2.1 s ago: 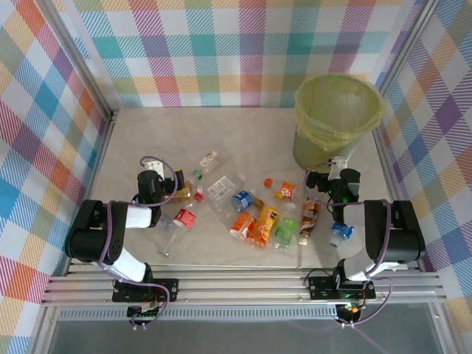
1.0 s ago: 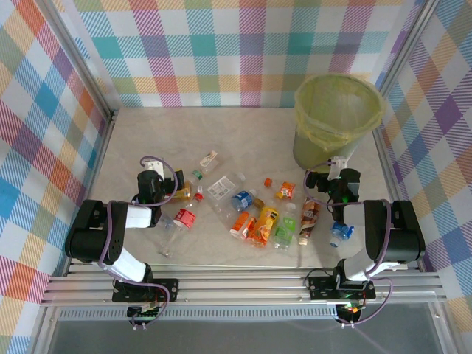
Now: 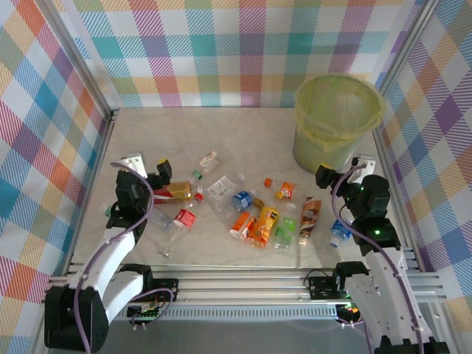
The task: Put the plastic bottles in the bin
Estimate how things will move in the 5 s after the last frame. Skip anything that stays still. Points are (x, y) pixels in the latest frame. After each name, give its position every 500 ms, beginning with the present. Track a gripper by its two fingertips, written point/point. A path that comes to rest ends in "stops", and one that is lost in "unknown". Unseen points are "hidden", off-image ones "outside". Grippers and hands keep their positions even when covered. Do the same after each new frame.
bin with yellow liner: (336, 122) (336, 122) (336, 122) (336, 122) (328, 123) (308, 124) (288, 125) (276, 125) stops
robot's left gripper: (134, 165)/(162, 160) (128, 164)/(153, 152) (135, 169)/(159, 157) (135, 169)/(158, 157) (134, 169)/(158, 157) (133, 170)/(157, 158) (133, 171)/(156, 158) (130, 173)/(154, 159) (129, 179)/(152, 164) (127, 179)/(150, 164) (138, 175)/(160, 162)
robot's right gripper: (323, 165)/(350, 168) (310, 129)/(341, 131) (295, 109)/(322, 105) (294, 112)/(311, 109) (295, 111)/(297, 111) (271, 115)/(273, 114) (249, 122)/(250, 121) (242, 128)/(249, 122) (241, 126)/(262, 111) (304, 160)/(338, 159) (347, 209)/(375, 227)

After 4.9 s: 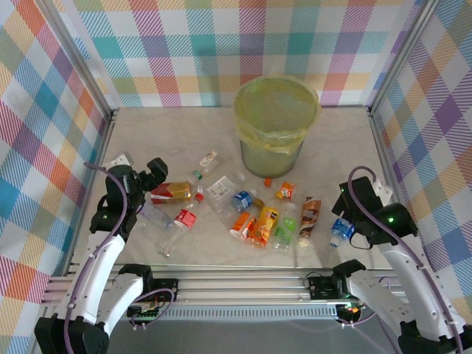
clear bottle with blue label: (344, 226) (344, 226) (343, 225) (340, 221) (346, 206) (324, 142) (298, 95) (273, 96) (271, 112) hidden hidden
robot's left gripper: (136, 176)/(158, 162) (139, 175)/(161, 162) (140, 176)/(162, 163) (140, 176)/(162, 163) (141, 179)/(163, 165) (141, 179)/(163, 166) (141, 179)/(162, 166) (143, 183)/(163, 169) (146, 187)/(164, 171) (145, 189)/(164, 173) (144, 195)/(163, 178)
robot's right gripper: (346, 204)/(376, 220) (336, 212)/(358, 232) (334, 215)/(351, 232) (334, 213)/(346, 225) (343, 196)/(355, 208) (330, 126)/(346, 132) (291, 77)/(308, 79) (262, 88)/(277, 87) (262, 113)/(276, 110) (261, 129)/(274, 125) (260, 137)/(273, 133)

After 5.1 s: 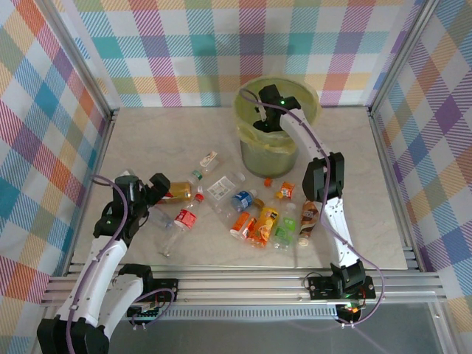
clear bottle with red cap and label: (180, 226) (180, 226) (180, 226) (180, 226) (180, 226) (180, 226) (182, 226) (184, 227) (184, 226) (187, 208) (198, 176)
robot's left gripper: (143, 197)/(162, 180) (131, 209)/(150, 189) (132, 218)/(150, 197) (146, 218)/(167, 203) (163, 219)/(188, 218) (164, 225)/(189, 226) (173, 228)/(195, 229) (174, 229)/(195, 230) (177, 228)/(192, 229) (181, 213)/(196, 212) (189, 178)/(203, 178)
robot's right gripper: (259, 137)/(274, 132) (254, 123)/(277, 117) (273, 96)/(302, 92) (301, 138)/(333, 140) (317, 153)/(349, 161) (316, 157)/(347, 164) (314, 157)/(345, 164) (314, 157)/(345, 165) (314, 160)/(344, 167) (312, 159)/(342, 166) (281, 154)/(306, 156)

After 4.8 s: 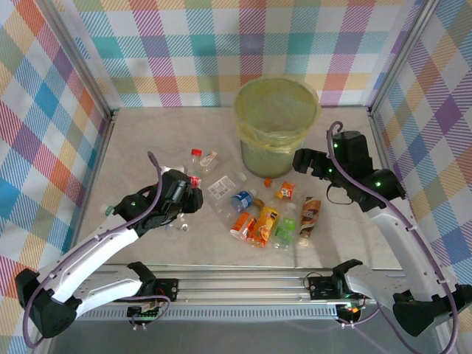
clear bottle with red cap and label: (189, 192) (211, 153) (222, 146) (225, 143) (245, 115) (266, 87) (271, 97) (267, 121) (269, 129) (270, 134) (270, 134)
robot's left gripper: (182, 196)/(197, 195) (204, 159)/(218, 160) (223, 152)/(235, 155) (227, 150)/(238, 153) (203, 150)/(226, 155) (153, 168)/(182, 165) (134, 185)/(164, 177) (130, 194)/(159, 182) (125, 206)/(153, 192) (115, 219)/(135, 197) (113, 233)/(125, 207)
robot's right gripper: (299, 157)/(327, 163) (255, 147)/(276, 146) (227, 132)/(245, 128) (215, 134)/(228, 131) (226, 115)/(239, 112) (261, 46)/(277, 44) (258, 89)/(272, 89) (255, 113)/(269, 113) (252, 112)/(274, 113) (263, 101)/(290, 101) (278, 114)/(307, 113)

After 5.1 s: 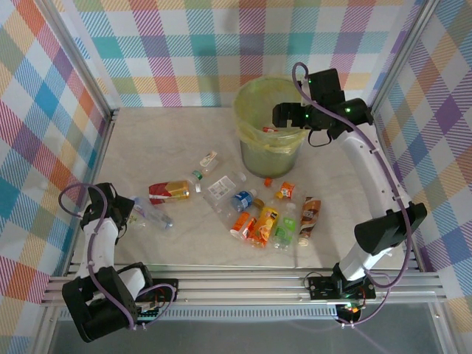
clear bottle with white cap and green neck band: (125, 217) (125, 217) (123, 218) (121, 219) (119, 217) (115, 193) (155, 159) (212, 153) (228, 146) (228, 143) (243, 120)
robot's left gripper: (113, 233)/(124, 208) (118, 234)/(128, 209) (118, 237)/(125, 217) (118, 238)/(124, 218) (116, 234)/(121, 220) (110, 204)/(117, 190) (161, 162)/(172, 155) (214, 156)/(224, 157) (228, 159)/(237, 163) (221, 155)/(238, 162) (184, 160)/(207, 166)
robot's right gripper: (278, 117)/(306, 117) (277, 116)/(305, 116) (276, 116)/(304, 116) (275, 116)/(303, 116) (275, 116)/(302, 116) (274, 119)/(302, 120) (268, 126)/(291, 127) (240, 134)/(256, 133) (219, 136)/(231, 137) (218, 137)/(223, 137) (236, 100)/(244, 101)

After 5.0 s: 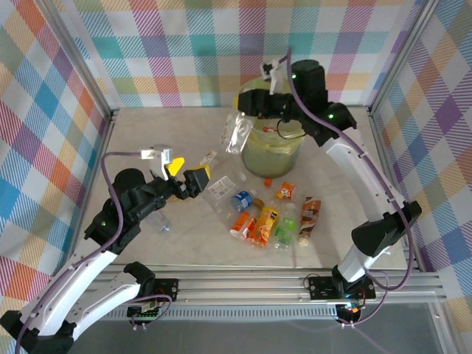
clear bottle with white cap and green neck band: (243, 120) (274, 80) (271, 99) (267, 118) (267, 127) (267, 137) stops
pale blue unlabelled bottle: (151, 213) (151, 213) (151, 213) (151, 213) (151, 213) (151, 213) (151, 213) (151, 213) (150, 213) (145, 207) (139, 197)
robot's left gripper: (185, 159)/(208, 166) (168, 165)/(195, 167) (158, 171)/(186, 168) (141, 183)/(168, 172) (138, 199)/(164, 185) (135, 216)/(160, 200) (143, 227)/(163, 209) (148, 230)/(167, 212) (150, 228)/(162, 217) (147, 223)/(155, 214) (152, 195)/(160, 189)
robot's right gripper: (236, 101)/(243, 102) (269, 63)/(279, 65) (262, 91)/(271, 93) (254, 114)/(263, 115) (249, 114)/(270, 115) (273, 100)/(303, 100) (302, 147)/(332, 150) (299, 157)/(328, 163) (298, 156)/(326, 163) (293, 155)/(320, 162) (283, 151)/(307, 157)

